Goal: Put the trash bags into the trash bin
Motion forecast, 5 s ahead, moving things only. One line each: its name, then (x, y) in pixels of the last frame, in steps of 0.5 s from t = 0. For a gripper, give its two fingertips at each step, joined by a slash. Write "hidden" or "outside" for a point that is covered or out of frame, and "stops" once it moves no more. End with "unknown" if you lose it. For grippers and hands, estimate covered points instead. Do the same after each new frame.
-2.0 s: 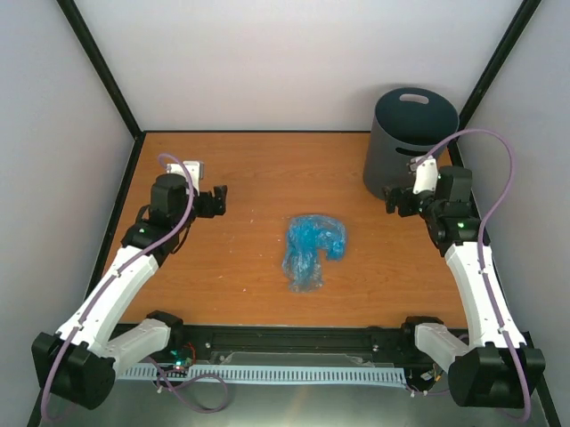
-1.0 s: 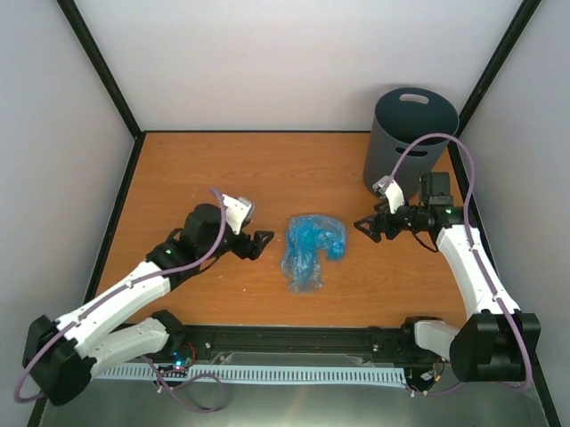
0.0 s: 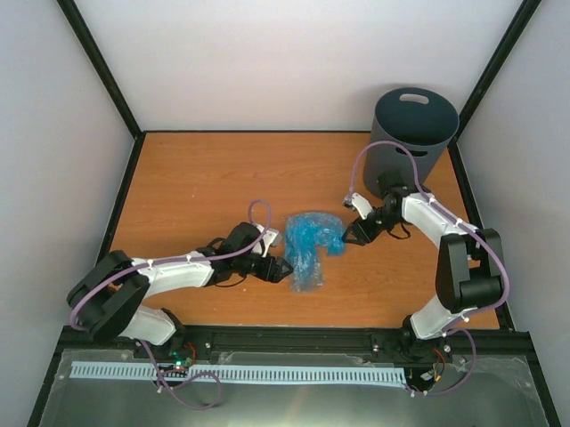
blue plastic trash bag: (311, 246) (310, 245) (307, 238) (298, 214) (289, 229) (289, 228) (298, 246) (297, 244) (291, 236) (284, 234) (278, 227)
robot's left gripper: (276, 264)/(293, 271) (284, 254)/(284, 254) (279, 250)/(279, 250) (269, 253)/(269, 253) (266, 254)/(267, 254) (270, 246)/(270, 246) (280, 215)/(280, 215) (271, 224)/(271, 224) (265, 219)/(266, 219) (256, 213)/(256, 213) (246, 214)/(246, 214)
robot's right gripper: (343, 240)/(350, 233) (336, 209)/(341, 202) (335, 242)/(345, 232) (327, 148)/(339, 138) (332, 193)/(347, 179) (313, 271)/(317, 244) (315, 270)/(320, 238) (311, 269)/(319, 236) (304, 281)/(309, 248) (291, 270)/(297, 245) (293, 232)/(293, 232)

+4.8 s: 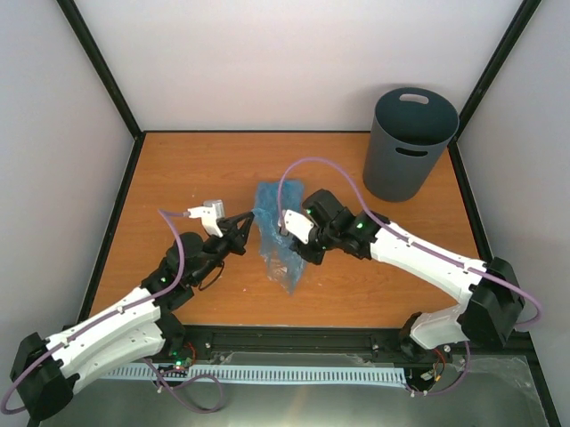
blue plastic trash bag: (280, 231) (277, 223) (275, 223) (274, 222) (273, 215) (285, 204) (290, 201) (288, 206) (286, 210) (287, 218) (290, 230)
robot's left gripper: (252, 214)/(252, 214) (237, 216)/(250, 217) (241, 256)/(260, 260) (254, 246)/(275, 255) (263, 230)/(268, 231) (260, 127)/(295, 135) (257, 231)/(281, 243) (291, 234)/(317, 244) (290, 228)/(304, 229) (272, 219)/(272, 219) (276, 230)/(277, 230)
robot's right gripper: (291, 248)/(294, 241) (302, 220)/(302, 220) (305, 219)/(305, 219) (309, 221)/(309, 221) (310, 221)/(310, 221) (322, 204)/(323, 204) (320, 209)/(320, 209) (315, 217)/(315, 216) (315, 216)/(316, 215) (325, 212)/(326, 211) (306, 211)/(322, 191)

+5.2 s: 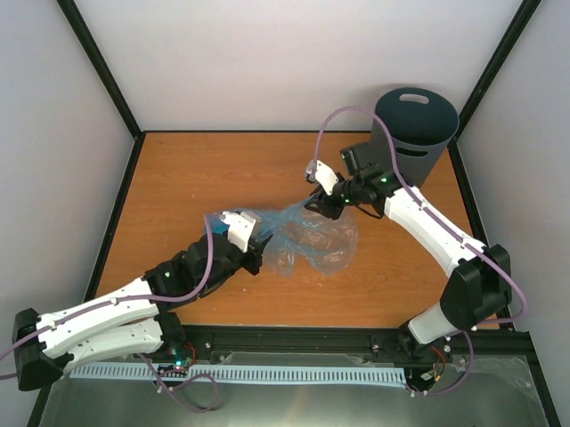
blue plastic trash bag: (292, 235) (298, 215) (283, 220) (297, 229) (300, 207) (291, 136) (295, 149) (308, 222) (289, 168) (294, 123) (286, 150)
robot's left gripper: (271, 233)/(271, 233) (263, 201)/(264, 201) (251, 208)/(251, 208) (259, 220)/(259, 220) (263, 204)/(263, 204) (262, 67)/(263, 67) (272, 197)/(272, 197) (269, 177)/(269, 178) (256, 124)/(256, 124) (212, 56)/(212, 56) (254, 180)/(254, 180)
robot's right gripper: (306, 207)/(311, 198) (305, 176)/(306, 175) (324, 213)/(331, 204) (329, 207)/(329, 207) (330, 185)/(330, 185) (325, 70)/(325, 70) (332, 186)/(333, 185) (339, 196)/(339, 196) (326, 119)/(326, 119) (372, 53)/(372, 53) (323, 176)/(323, 176)

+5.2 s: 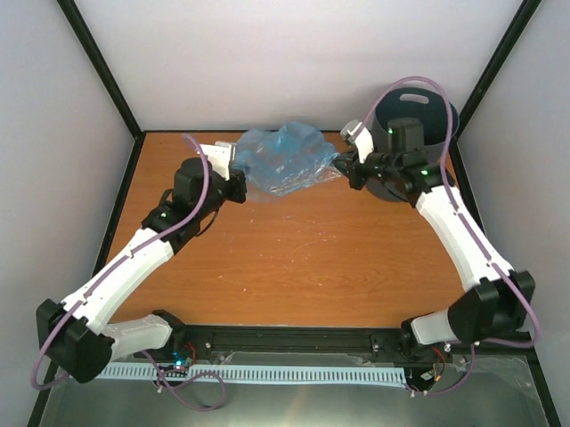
blue plastic trash bag: (283, 161) (282, 154) (274, 108) (279, 65) (269, 156) (263, 180) (244, 160) (209, 125) (201, 144) (210, 164) (211, 168)
robot's left gripper: (248, 168)/(249, 168) (247, 143)/(247, 143) (232, 54)/(232, 54) (234, 95)/(234, 95) (236, 168)/(237, 168) (224, 161)/(224, 161) (196, 126)/(197, 126) (179, 143)/(180, 143) (195, 198)/(195, 197) (202, 200)/(202, 200) (205, 201)/(206, 201)
robot's right gripper: (329, 162)/(330, 162) (336, 147)/(337, 146) (333, 75)/(333, 75) (333, 71)/(334, 70) (303, 171)/(303, 171) (293, 141)/(294, 141) (279, 107)/(280, 106) (256, 125)/(257, 125) (264, 186)/(276, 173) (352, 130)/(372, 117) (369, 134)/(386, 126)

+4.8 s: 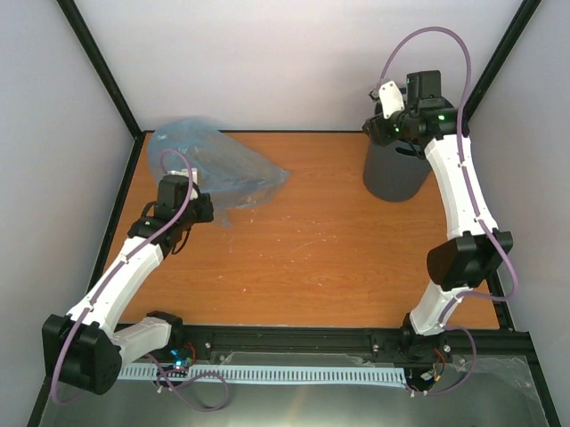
blue plastic trash bag: (211, 168) (211, 169) (211, 169) (212, 169) (212, 170) (212, 171) (214, 167) (195, 169) (196, 186) (200, 201) (240, 174)
dark grey trash bin: (408, 143) (408, 143) (404, 146) (385, 163) (360, 188) (329, 212) stops
robot's left gripper: (204, 200)/(204, 199) (206, 201)/(206, 201) (206, 200)/(206, 200) (206, 199)/(206, 199) (205, 198)/(206, 198) (202, 191)/(202, 191) (185, 132)/(186, 132) (173, 113)/(174, 113) (180, 125)/(181, 125) (161, 139)/(162, 139) (170, 122)/(170, 122)
robot's right gripper: (364, 130)/(382, 120) (376, 126)/(389, 119) (375, 130)/(381, 127) (364, 152)/(365, 152) (337, 199)/(338, 199) (317, 231)/(322, 211) (287, 176)/(302, 143) (268, 124)/(290, 91) (252, 143)/(265, 113) (251, 145)/(251, 145) (293, 92)/(294, 91)

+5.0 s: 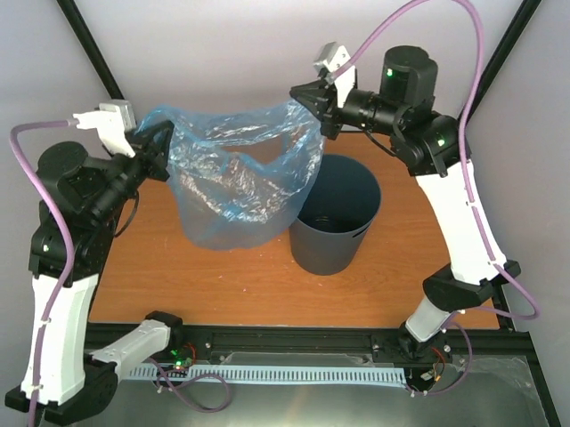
blue plastic trash bag: (240, 173) (275, 117) (301, 116) (307, 139) (326, 154) (330, 156) (334, 153) (337, 150) (338, 149) (337, 151) (336, 144)
robot's left gripper: (170, 123)/(170, 123) (200, 92)/(200, 92) (229, 97)/(230, 97) (240, 104)/(241, 104) (295, 104)/(295, 104) (323, 84)/(323, 84) (340, 77)/(340, 77) (306, 68)/(307, 68) (269, 90)/(269, 90) (276, 86)/(277, 86) (276, 66)/(277, 66)
robot's right gripper: (293, 93)/(293, 92) (369, 61)/(369, 60) (393, 67)/(393, 66) (391, 86)/(392, 86) (402, 99)/(403, 98) (369, 102)/(370, 102) (403, 83)/(412, 80) (400, 110)/(446, 84) (410, 135)/(459, 119) (402, 163)/(447, 138) (390, 204)/(411, 188)

